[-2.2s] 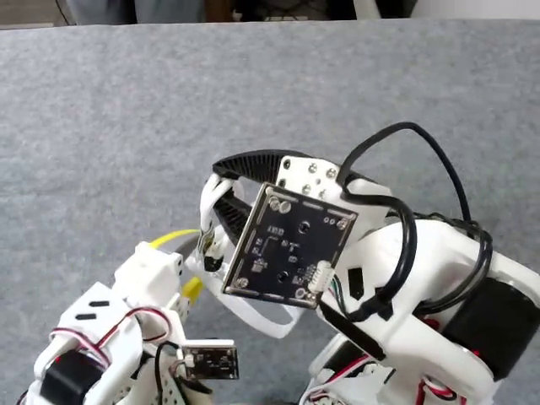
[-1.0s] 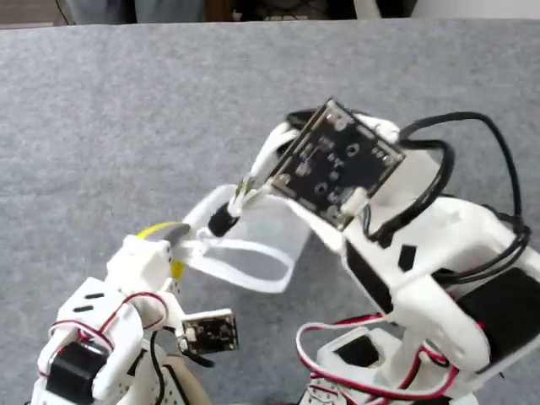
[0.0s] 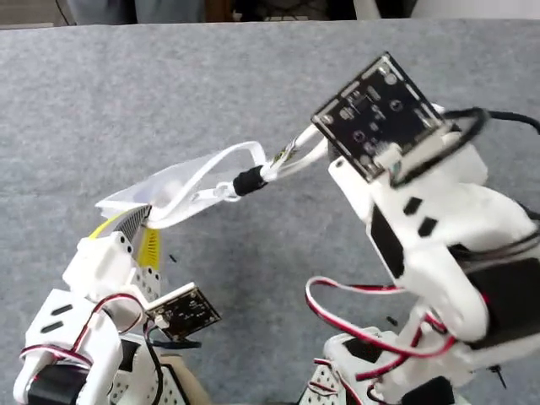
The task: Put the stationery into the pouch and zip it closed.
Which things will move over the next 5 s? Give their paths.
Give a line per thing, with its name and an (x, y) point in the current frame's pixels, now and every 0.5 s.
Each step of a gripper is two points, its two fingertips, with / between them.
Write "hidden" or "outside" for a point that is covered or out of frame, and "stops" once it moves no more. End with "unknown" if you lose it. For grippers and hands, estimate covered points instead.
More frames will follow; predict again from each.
translucent white zipper pouch: (181, 187) (202, 192) (222, 196) (225, 203) (225, 210) (224, 218) (227, 215) (245, 226) (291, 283) (243, 259) (233, 251)
left gripper: (150, 207)/(153, 219) (157, 212)/(165, 227) (164, 217)/(177, 235) (165, 211)/(181, 230) (164, 201)/(182, 221) (164, 192)/(183, 212) (166, 190)/(183, 211) (168, 191)/(183, 211) (168, 191)/(183, 211) (167, 190)/(181, 210) (161, 185)/(174, 204)
right gripper: (326, 133)/(332, 118) (315, 143)/(321, 128) (304, 152)/(309, 137) (299, 160)/(304, 145) (294, 167)/(302, 152) (290, 174)/(300, 160) (293, 157)/(303, 143) (300, 126)/(312, 113) (310, 91)/(325, 77) (278, 142)/(290, 127) (269, 188)/(273, 172)

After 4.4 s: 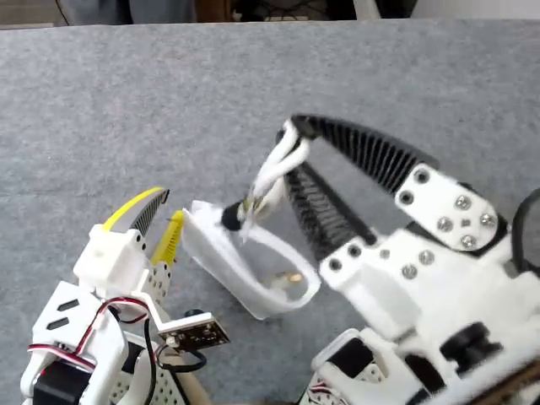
translucent white zipper pouch: (245, 261) (235, 252) (226, 244) (224, 241) (225, 240) (226, 240) (228, 240) (237, 246) (272, 248) (262, 190) (231, 199)
left gripper: (168, 191)/(182, 211) (162, 186)/(176, 205) (156, 181)/(169, 199) (141, 194)/(151, 204) (123, 211)/(131, 211) (143, 187)/(142, 181) (156, 162)/(154, 155) (160, 160)/(159, 154) (160, 160)/(159, 154) (160, 160)/(159, 154) (146, 181)/(145, 174)
right gripper: (280, 133)/(293, 118) (271, 179)/(277, 163) (261, 225)/(261, 207) (264, 232)/(264, 214) (271, 230)/(273, 213) (282, 239)/(285, 222) (280, 249)/(282, 232) (289, 127)/(300, 114) (274, 33)/(289, 19) (259, 0)/(274, 0) (246, 63)/(256, 52)

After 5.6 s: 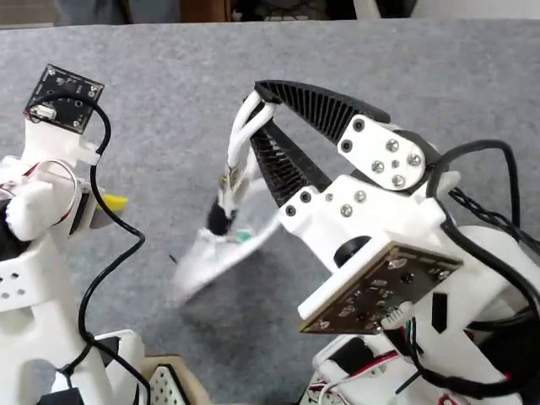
translucent white zipper pouch: (228, 239) (228, 239) (217, 231) (213, 232) (208, 232) (204, 233) (204, 233) (205, 235) (206, 239) (207, 242) (209, 247)
left gripper: (127, 207)/(127, 200) (130, 208)/(132, 201) (143, 201)/(145, 193) (100, 231)/(156, 240) (57, 262)/(168, 286) (96, 251)/(190, 290) (138, 234)/(206, 271) (169, 225)/(213, 250) (179, 233)/(208, 249) (189, 241)/(203, 248) (192, 242)/(203, 248)
right gripper: (248, 100)/(256, 84) (256, 93)/(265, 76) (278, 50)/(289, 34) (274, 50)/(285, 33) (270, 50)/(281, 33) (261, 63)/(271, 46) (257, 70)/(267, 54) (262, 72)/(273, 55) (275, 70)/(286, 53) (287, 68)/(299, 51) (341, 61)/(351, 45)

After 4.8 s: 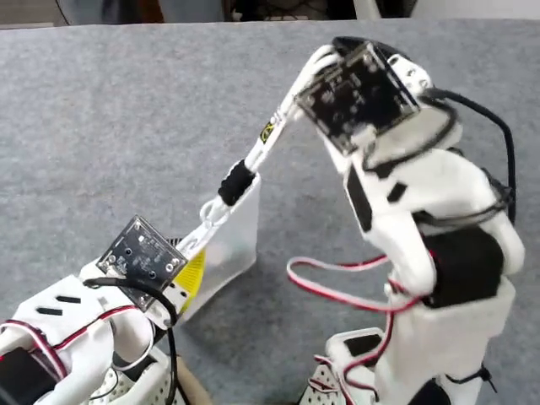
translucent white zipper pouch: (208, 249) (211, 245) (221, 251) (215, 242) (224, 211) (220, 200) (216, 189) (214, 190) (218, 181) (269, 215) (245, 208)
left gripper: (192, 241)/(203, 248) (192, 242)/(202, 249) (191, 246)/(202, 252) (183, 237)/(192, 241) (245, 192)/(249, 187) (244, 163)/(248, 157) (244, 134)/(247, 127) (248, 138)/(250, 131) (243, 115)/(244, 108) (228, 111)/(229, 103) (229, 148)/(231, 140)
right gripper: (323, 58)/(333, 41) (367, 65)/(377, 51) (409, 68)/(418, 55) (413, 75)/(422, 62) (417, 79)/(426, 66) (390, 90)/(421, 57) (364, 101)/(416, 49) (335, 116)/(448, 44) (337, 117)/(473, 43) (336, 108)/(467, 54) (287, 94)/(442, 47)

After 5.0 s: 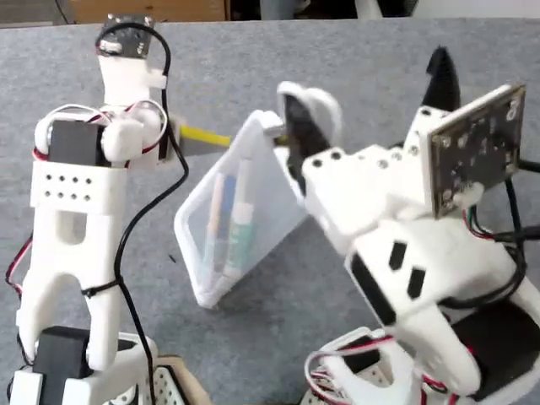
translucent white zipper pouch: (245, 208) (259, 217) (271, 224) stops
left gripper: (229, 148)/(231, 140) (235, 157)/(237, 149) (232, 167)/(234, 161) (192, 185)/(195, 180) (153, 203)/(156, 199) (137, 232)/(140, 228) (135, 258)/(138, 255) (137, 274)/(140, 270) (138, 286)/(142, 282) (138, 291)/(141, 288) (135, 291)/(138, 288)
right gripper: (287, 94)/(442, 47) (313, 131)/(403, 98) (336, 161)/(371, 141) (348, 164)/(372, 151) (360, 166)/(373, 160) (364, 210)/(373, 207) (352, 241)/(360, 237) (343, 256)/(351, 253) (336, 267)/(345, 264) stops

